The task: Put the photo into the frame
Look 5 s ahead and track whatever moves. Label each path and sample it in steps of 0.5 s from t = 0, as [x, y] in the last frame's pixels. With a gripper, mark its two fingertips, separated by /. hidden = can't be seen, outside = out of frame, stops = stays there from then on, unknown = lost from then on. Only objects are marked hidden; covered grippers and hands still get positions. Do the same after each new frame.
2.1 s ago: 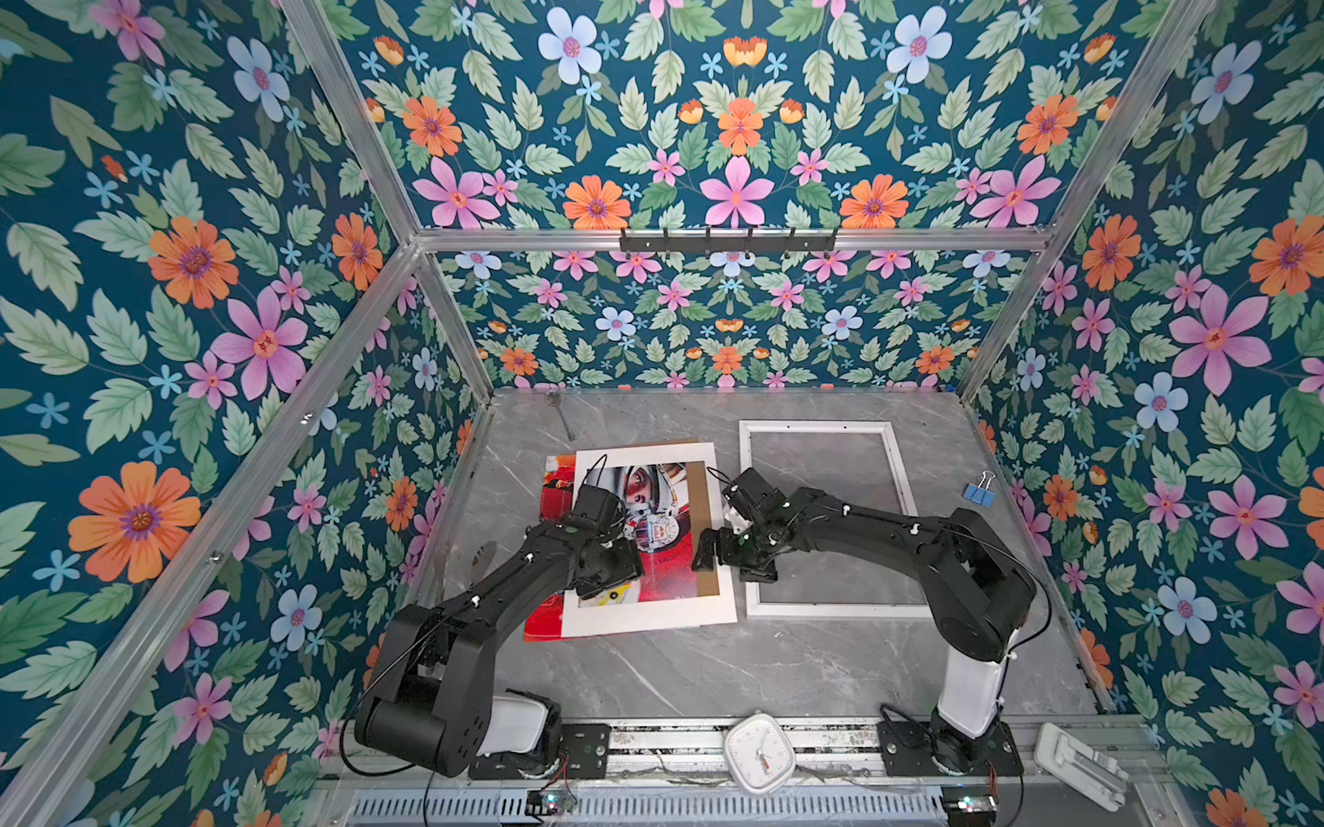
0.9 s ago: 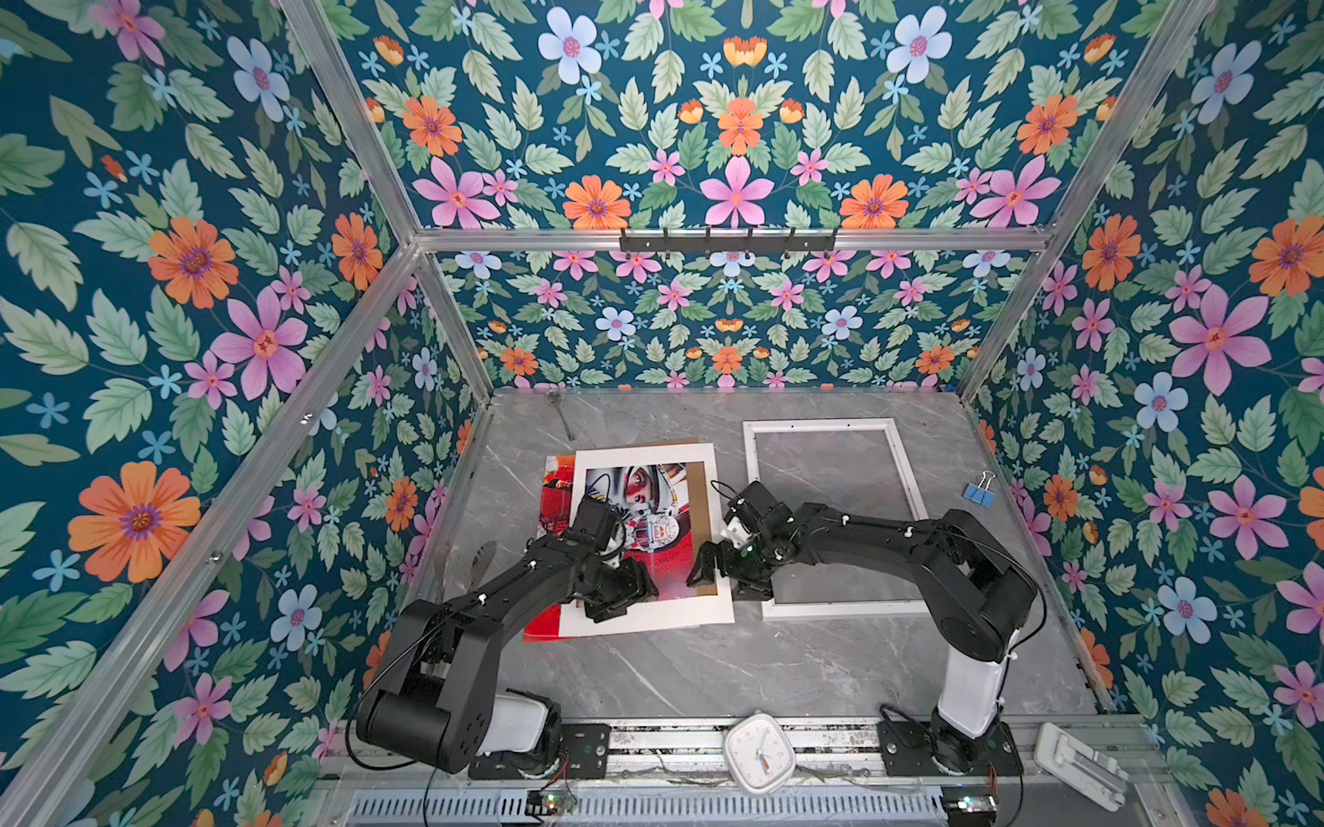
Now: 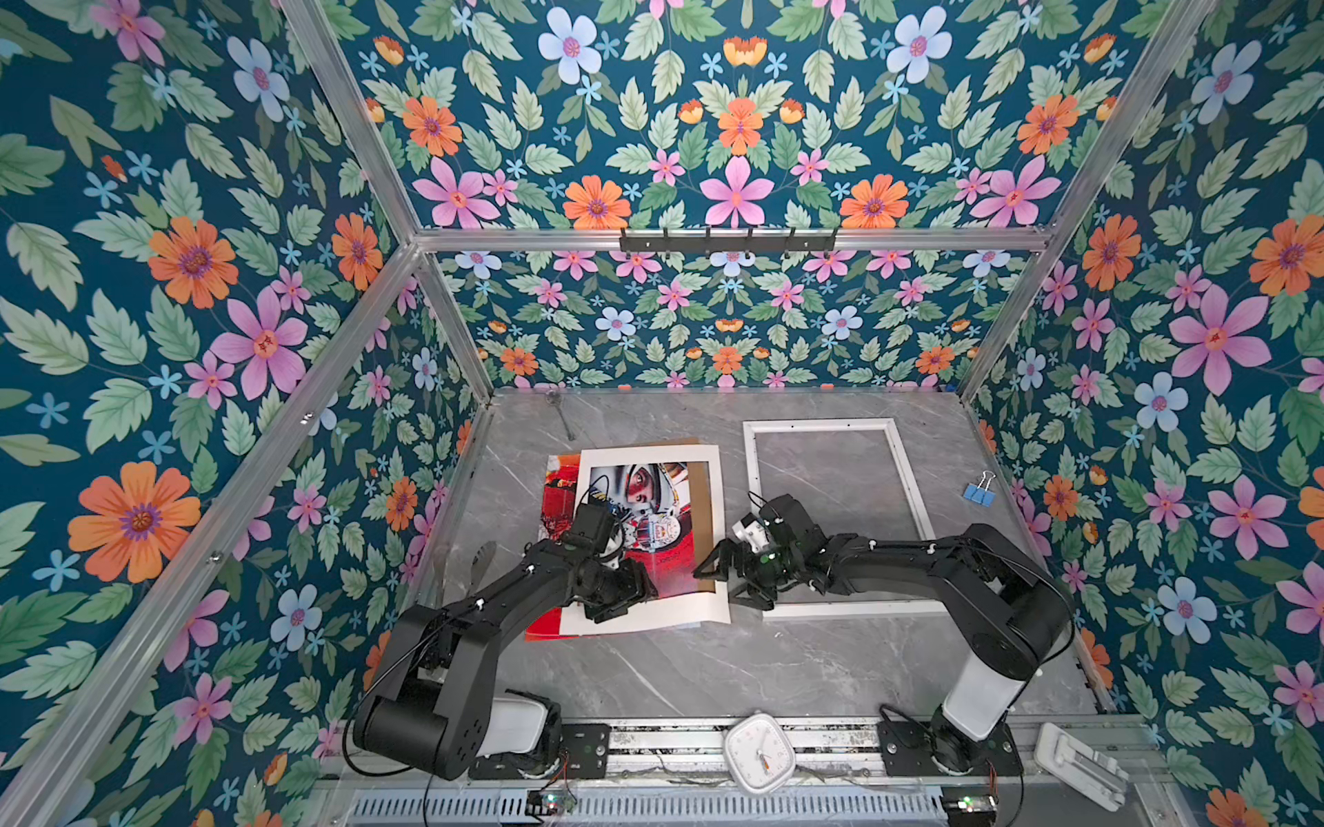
white mat border: [648, 538] [648, 538] [651, 534] [652, 532] [647, 530] [665, 521] [714, 525] [761, 529] [781, 523] stops
robot's left gripper: [628, 614]/[656, 600] [628, 614]/[656, 601] [629, 614]/[657, 600] [632, 610]/[659, 596] [630, 608]/[658, 594] [626, 577]/[658, 563] [647, 549]/[677, 534] [661, 555]/[687, 543] [682, 554]/[704, 544] [705, 550]/[718, 544] [717, 551]/[720, 549]
robot's right gripper: [695, 573]/[726, 597] [696, 568]/[722, 593] [700, 564]/[722, 588] [701, 566]/[719, 585] [711, 574]/[712, 574] [725, 558]/[726, 559] [790, 572]/[791, 573] [833, 588]/[835, 589] [853, 588]/[854, 588] stops

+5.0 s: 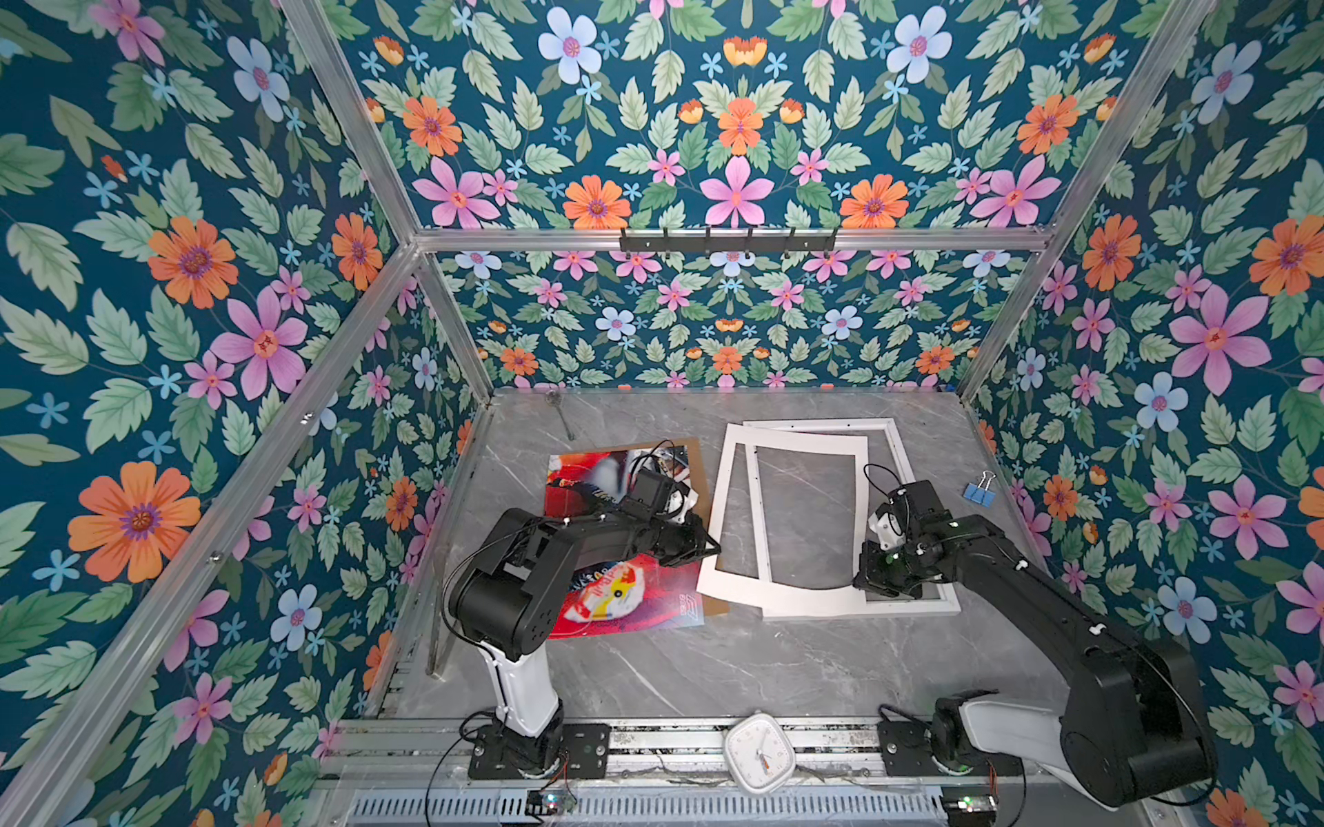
white mat border: [790, 521] [801, 517] [817, 515] [826, 515] [832, 512] [837, 511] stops
robot's left gripper: [717, 551]/[720, 549] [736, 543]/[736, 543] [755, 537]/[755, 537] [765, 536]/[765, 536] [775, 534]/[775, 534] [780, 537]/[780, 537] stops
robot's right gripper: [853, 584]/[855, 584] [862, 571]/[864, 572] [876, 568]/[877, 569] [893, 563]/[897, 569] [904, 552]/[905, 554] [909, 541]/[910, 543] [912, 535]/[913, 536] [914, 530]/[915, 531] [912, 531]/[913, 532] [912, 528]/[916, 535] [909, 525]/[936, 564]

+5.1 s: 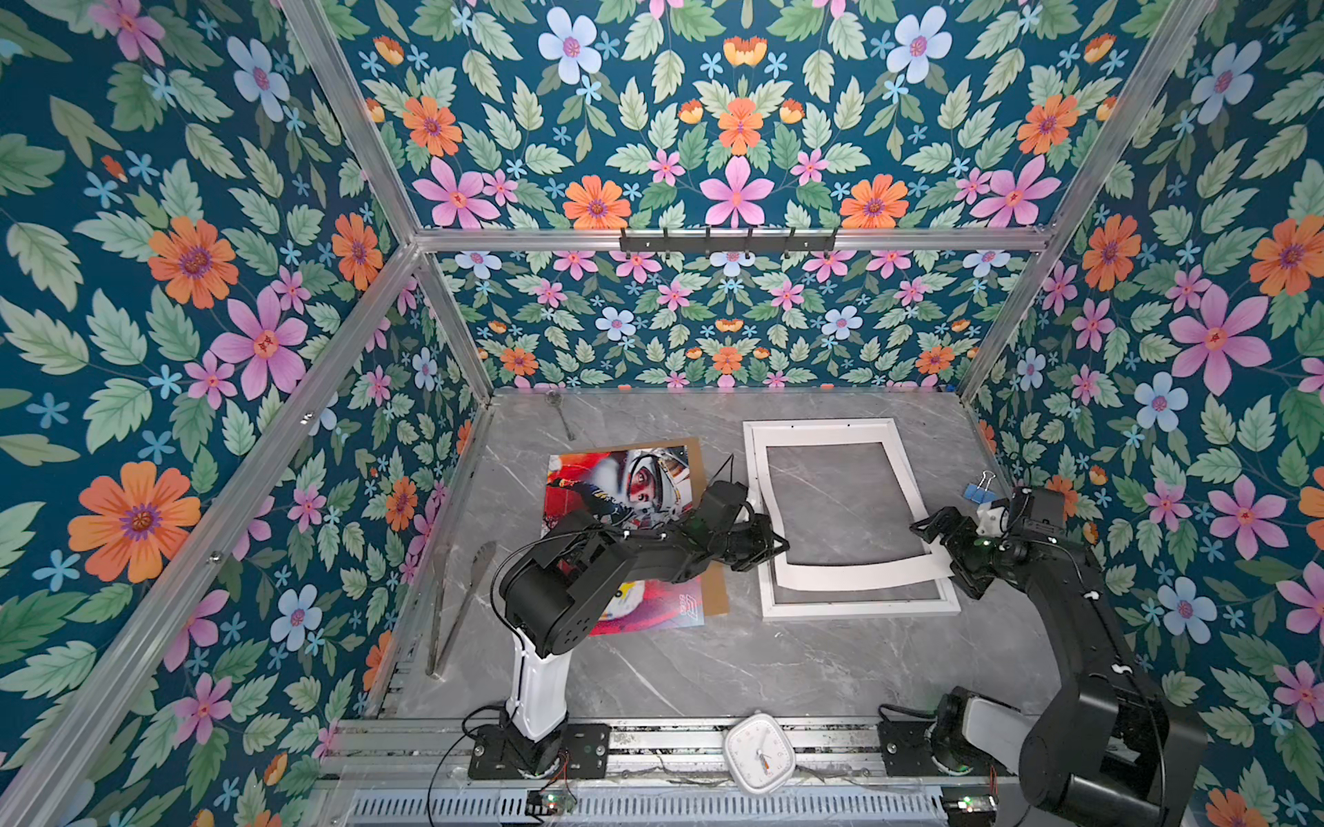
robot's left gripper: [787, 543]/[787, 543] [786, 544]/[786, 544] [785, 547]/[785, 547] [788, 546]/[788, 546] [780, 549]/[792, 542] [737, 545]/[757, 534] [672, 537]/[694, 524] [626, 553]/[650, 540] [610, 586]/[636, 572] stops
robot's right gripper: [912, 527]/[941, 567] [925, 537]/[961, 580] [925, 535]/[960, 578] [919, 532]/[951, 574] [915, 530]/[946, 572] [911, 527]/[940, 568] [884, 520]/[912, 556] [811, 521]/[844, 542] [727, 560]/[758, 568] [698, 580]/[730, 587] [682, 590]/[713, 598]

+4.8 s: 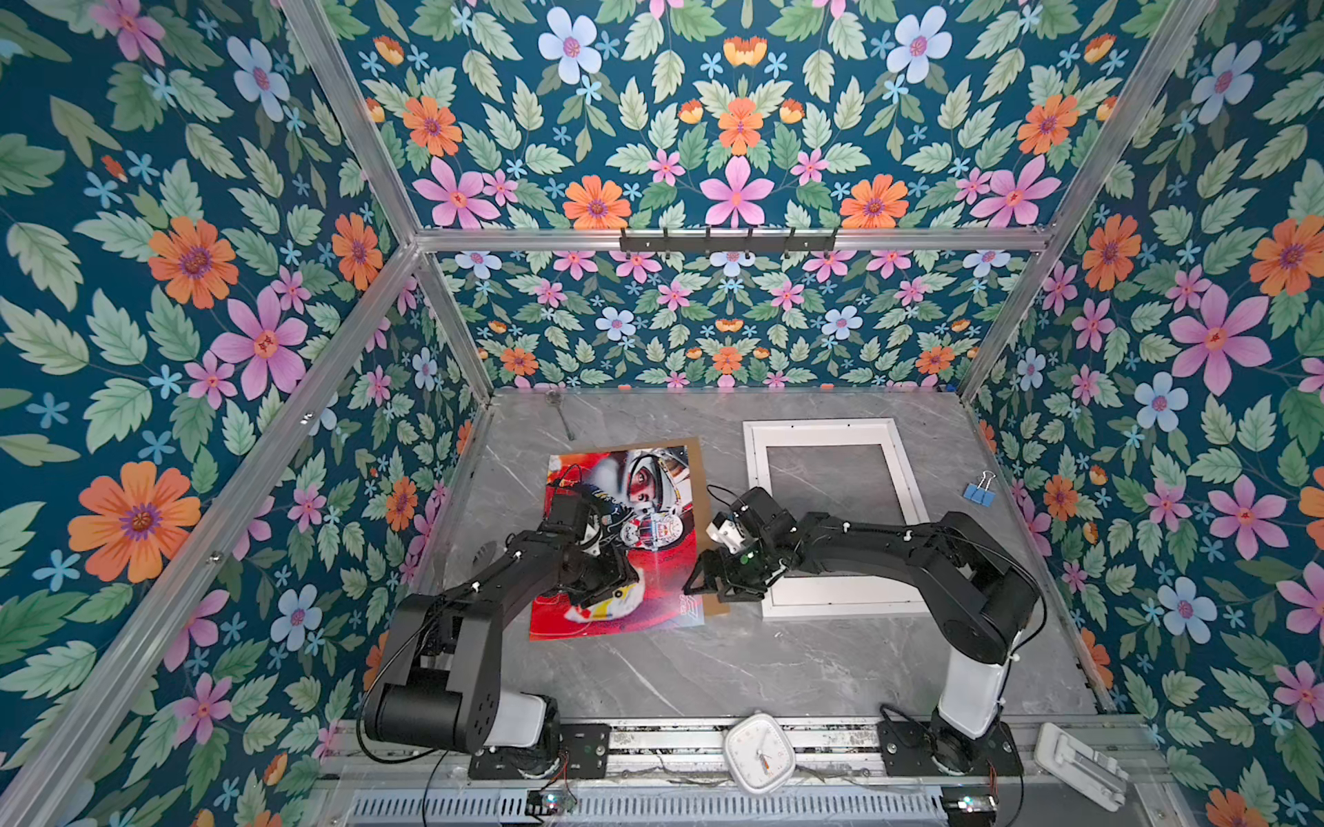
robot's right gripper: [686, 589]/[718, 597] [678, 590]/[708, 598] [674, 588]/[702, 597] [676, 585]/[704, 595] [696, 606]/[725, 622] [678, 612]/[703, 630] [686, 606]/[711, 625] [681, 600]/[703, 619] [679, 593]/[698, 610] [686, 600]/[691, 604] [690, 588]/[691, 589]

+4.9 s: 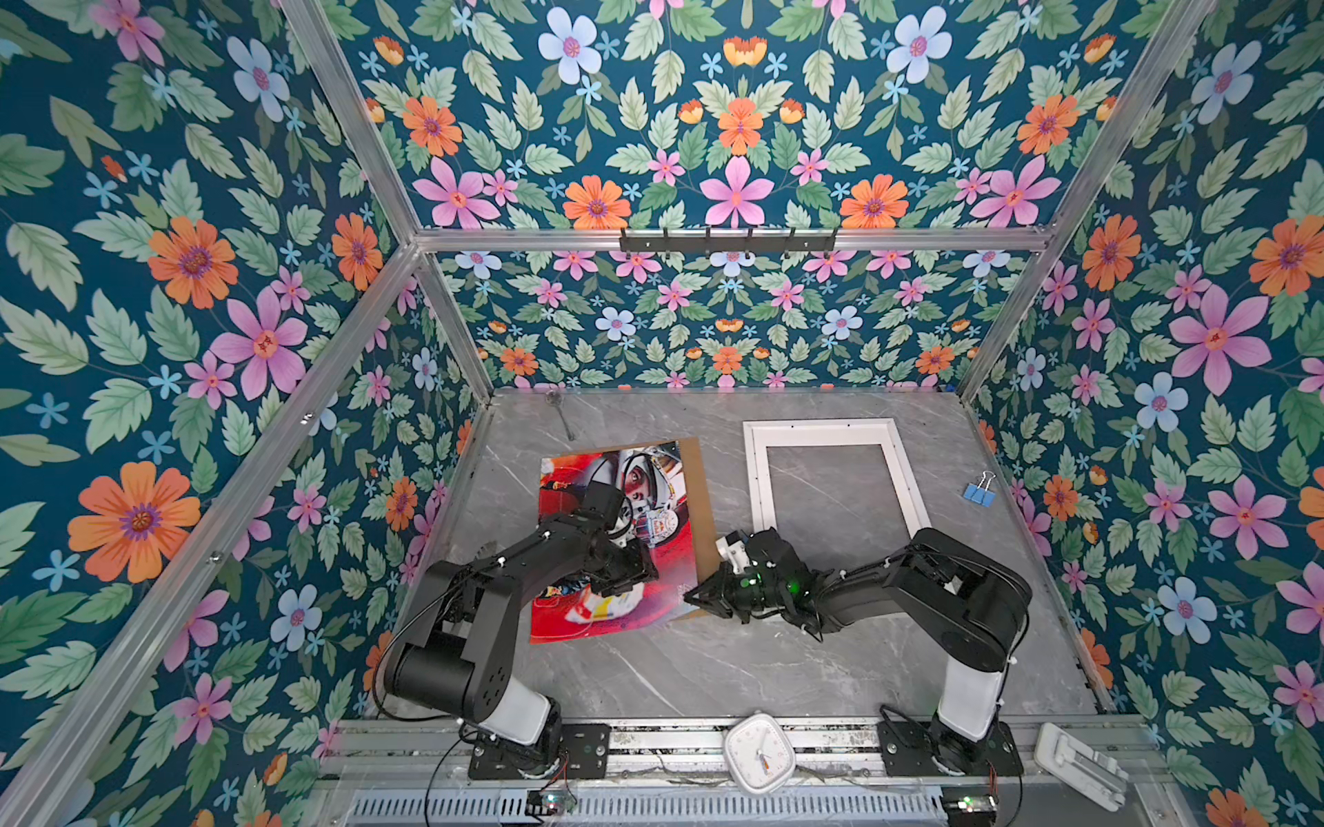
red racing photo: [612, 538] [670, 534] [727, 530] [758, 524] [776, 515] [795, 509] [807, 507] [807, 507] [807, 505] [792, 498] [761, 486]
robot's left gripper: [633, 586]/[656, 576] [639, 550]/[666, 538] [660, 547]/[686, 535] [670, 554]/[695, 541] [681, 565]/[706, 552] [704, 563]/[725, 550] [715, 554]/[731, 545] [726, 550]/[733, 545] [732, 540]/[732, 540] [730, 524]/[730, 524] [715, 508]/[715, 508]
robot's right gripper: [686, 596]/[687, 597] [723, 561]/[724, 562] [794, 574]/[795, 575] [832, 587]/[833, 587] [850, 581]/[851, 582] [865, 578]/[867, 580] [865, 578]/[866, 579] [864, 578]/[866, 578] [864, 574]/[868, 577] [857, 551]/[883, 564] [791, 557]/[825, 546]

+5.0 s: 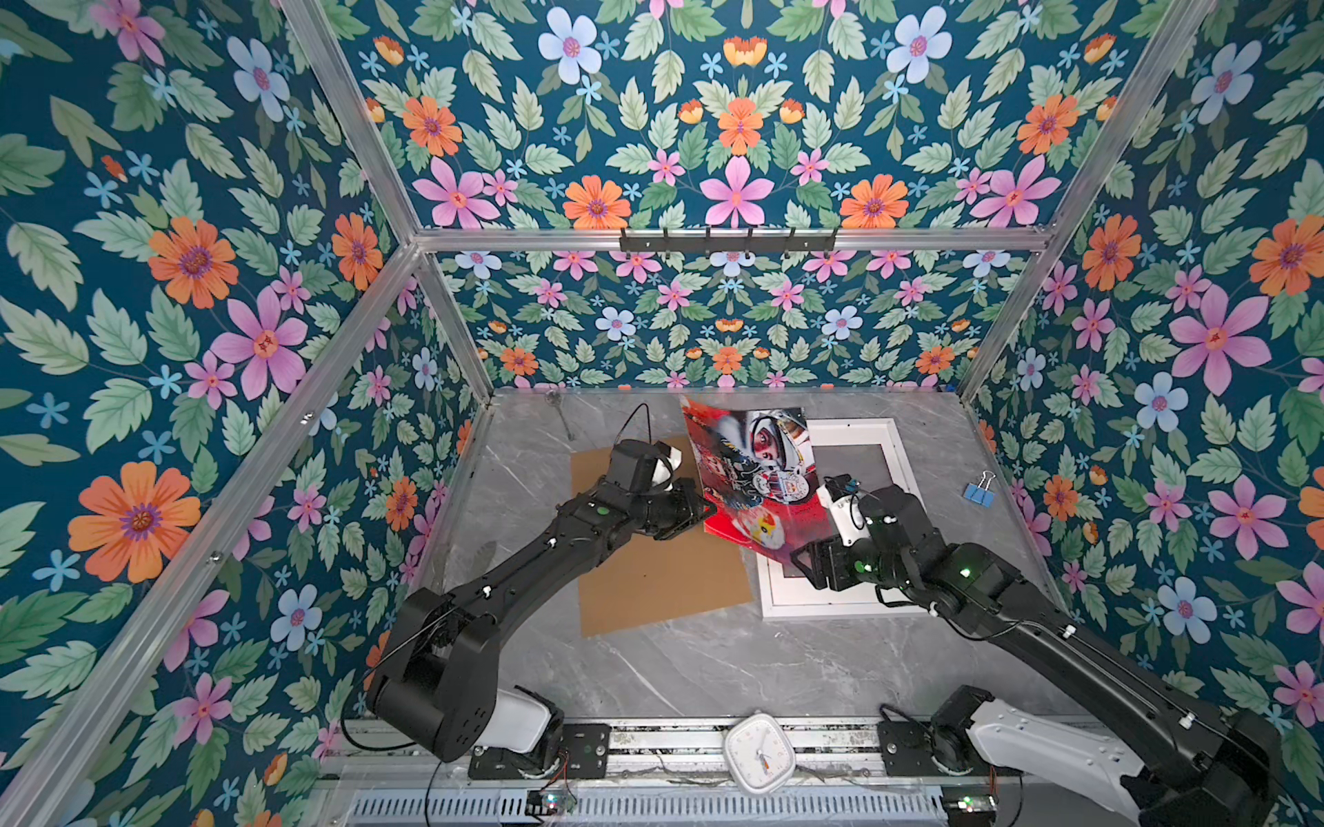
red racing photo: [761, 486] [747, 482] [744, 482] [739, 483] [726, 485] [713, 485] [719, 479] [776, 473] [817, 493] [835, 525] [838, 533]
robot's left gripper: [715, 508]/[715, 508] [705, 504]/[705, 504] [703, 503]/[703, 503] [702, 500]/[702, 500] [678, 503]/[699, 487] [611, 483]/[643, 462] [586, 490]/[623, 467] [616, 506]/[644, 484] [653, 519]/[681, 498] [708, 546]/[730, 528] [748, 583]/[766, 566]
robot's right gripper: [791, 557]/[825, 546] [733, 567]/[765, 535] [715, 552]/[740, 523] [716, 531]/[724, 522] [720, 519]/[722, 517] [719, 500]/[721, 499] [745, 469]/[747, 468] [837, 469]/[839, 470] [895, 508]/[896, 509] [907, 559]/[909, 561] [907, 572]/[908, 574]

